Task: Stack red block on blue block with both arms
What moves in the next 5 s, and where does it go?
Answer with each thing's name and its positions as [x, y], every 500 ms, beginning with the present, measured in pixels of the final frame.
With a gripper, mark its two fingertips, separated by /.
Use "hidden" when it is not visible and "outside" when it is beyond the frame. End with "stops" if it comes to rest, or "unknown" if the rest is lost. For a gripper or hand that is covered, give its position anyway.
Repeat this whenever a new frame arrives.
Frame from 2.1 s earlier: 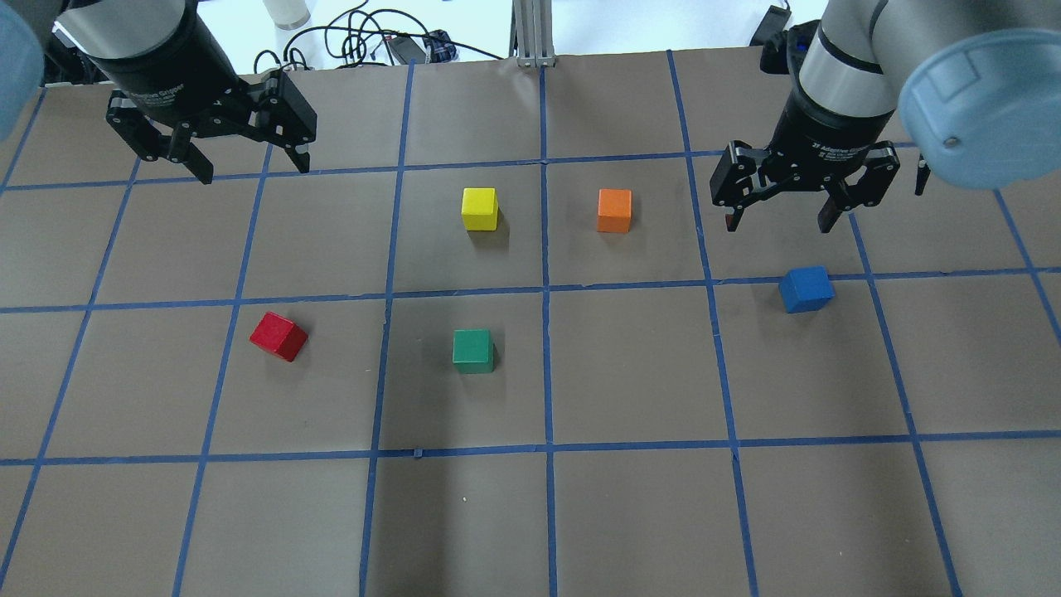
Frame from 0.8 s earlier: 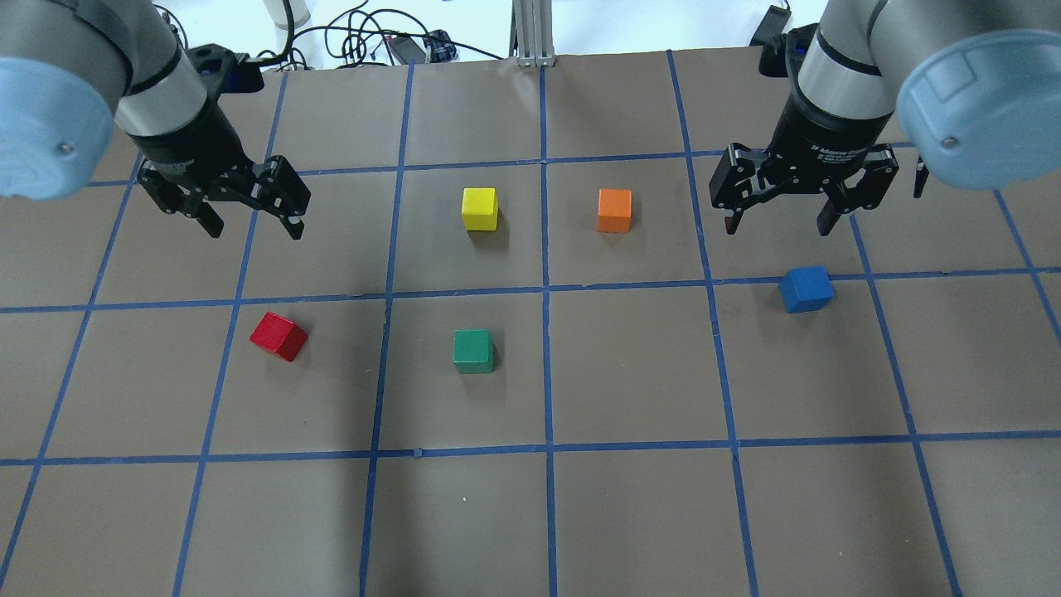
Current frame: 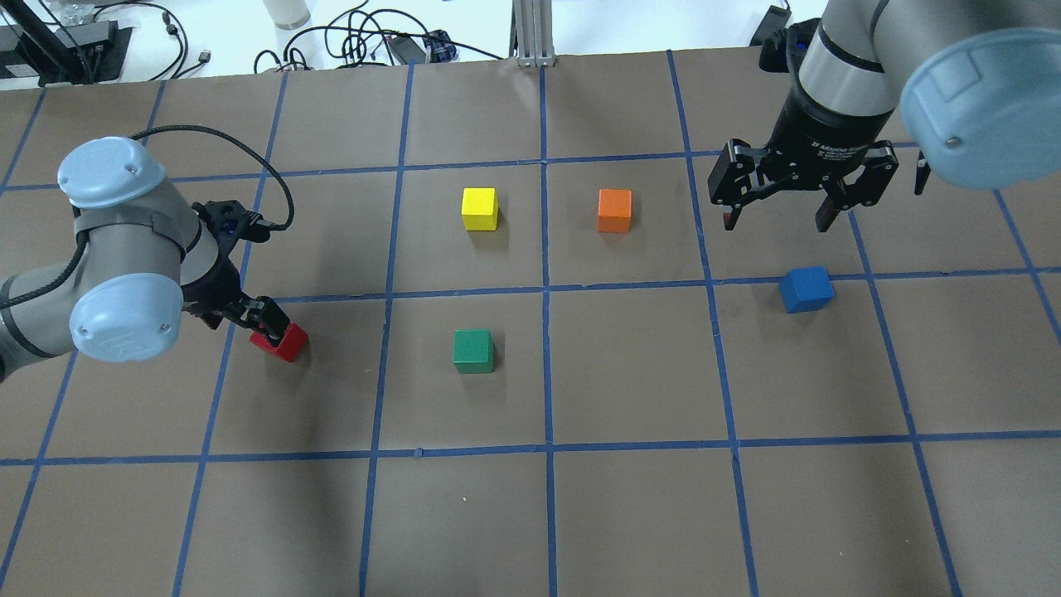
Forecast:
red block: [279, 337] [279, 337] [280, 337] [279, 315] [342, 283] [456, 262] [517, 271] [540, 286] stops
robot's left gripper: [220, 323]/[276, 338] [243, 331]/[293, 349] [254, 331]/[296, 346] [256, 314]/[287, 323] [308, 266]/[344, 268] [439, 254]/[475, 248] [508, 274]/[543, 269] [508, 280]/[560, 272] [444, 236]/[506, 228] [263, 183]/[336, 175] [184, 145]/[275, 142]
robot's right gripper: [731, 223]/[816, 225] [731, 224]/[816, 225] [732, 224]/[817, 225] [732, 227]/[817, 229] [733, 229]/[817, 230] [733, 229]/[817, 231] [733, 230]/[817, 231] [732, 230]/[816, 232] [725, 213]/[808, 215] [671, 209]/[748, 205] [579, 219]/[648, 213]

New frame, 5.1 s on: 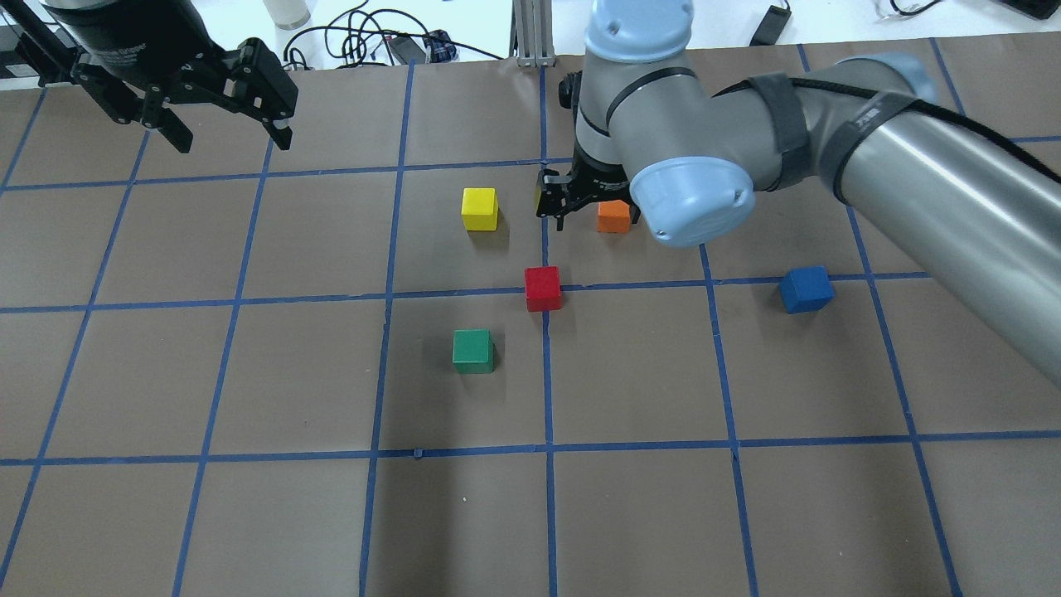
red block: [542, 289] [542, 289] [542, 289] [545, 284] [550, 276] [559, 267] [668, 225] [751, 208] [789, 233] [828, 258] [825, 275]
robot's left gripper: [193, 146]/[284, 142] [223, 175]/[310, 172] [225, 191]/[313, 186] [227, 194]/[315, 188] [228, 194]/[315, 189] [234, 197]/[322, 192] [236, 198]/[323, 194] [236, 199]/[323, 195] [236, 199]/[324, 195] [237, 191]/[324, 187] [237, 189]/[324, 185]
robot's right gripper: [564, 224]/[632, 218] [526, 258]/[587, 250] [523, 280]/[581, 270] [522, 285]/[579, 277] [523, 293]/[566, 287] [540, 271]/[576, 267] [631, 215]/[670, 214] [757, 208]/[798, 207] [818, 239]/[856, 236] [815, 258]/[853, 254] [809, 274]/[846, 270]

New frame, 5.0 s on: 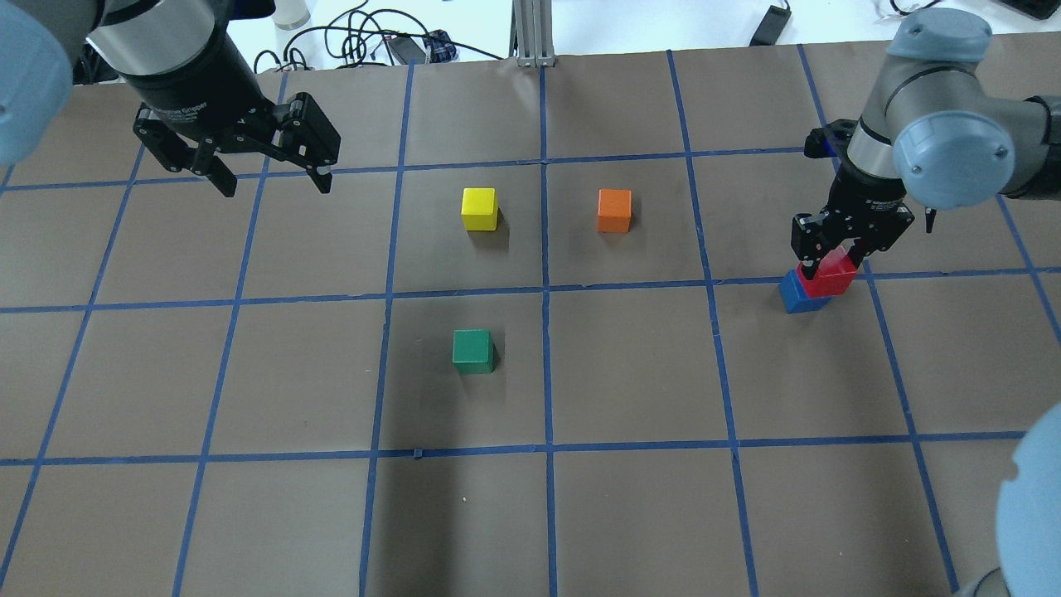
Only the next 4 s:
robot's right gripper: [809, 274]/[846, 270] [807, 277]/[844, 273] [805, 278]/[842, 275] [802, 277]/[851, 272] [805, 253]/[871, 246] [812, 210]/[890, 209] [744, 194]/[831, 194] [713, 208]/[800, 204] [723, 204]/[810, 202]

